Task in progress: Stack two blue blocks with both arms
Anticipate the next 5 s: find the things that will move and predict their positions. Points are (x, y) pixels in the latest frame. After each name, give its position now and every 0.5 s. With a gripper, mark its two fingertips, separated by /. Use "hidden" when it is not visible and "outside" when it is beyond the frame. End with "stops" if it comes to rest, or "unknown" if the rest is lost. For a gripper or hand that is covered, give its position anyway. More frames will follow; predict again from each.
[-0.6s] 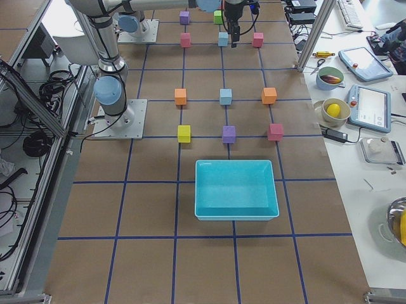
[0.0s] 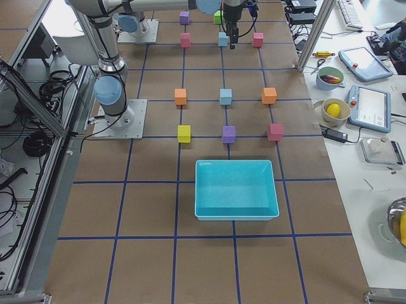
light blue block: (226, 96) (226, 96) (226, 96) (226, 96) (225, 96) (225, 94) (229, 86) (233, 77) (240, 69) (259, 64) (259, 64)
left gripper: (232, 49)/(231, 42) (232, 69)/(230, 61) (232, 88)/(230, 80) (232, 99)/(229, 91) (231, 102)/(228, 93) (230, 101)/(227, 92) (233, 92)/(231, 83) (237, 83)/(234, 75) (243, 75)/(242, 67) (263, 70)/(261, 62) (263, 70)/(261, 62)
right gripper: outside outside outside (232, 17)/(231, 11) (233, 29)/(233, 23) (233, 37)/(232, 30) (230, 39)/(230, 32) (228, 41)/(227, 35) (226, 43)/(225, 36) (226, 40)/(226, 33) (232, 35)/(231, 29)

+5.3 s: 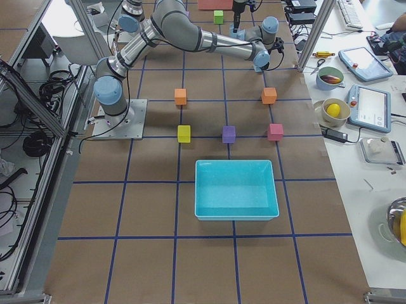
light blue block: (234, 31) hidden hidden hidden hidden hidden (261, 55) stops
left gripper: (263, 70)/(261, 61) (259, 61)/(258, 53) (255, 52)/(254, 44) (250, 45)/(249, 38) (245, 49)/(244, 42) (240, 53)/(238, 46) (236, 56)/(235, 48) stops
right gripper: (235, 33)/(235, 27) outside outside outside outside outside (264, 57)/(263, 50) (263, 54)/(262, 47) (261, 39)/(261, 33) (260, 30)/(259, 23) outside

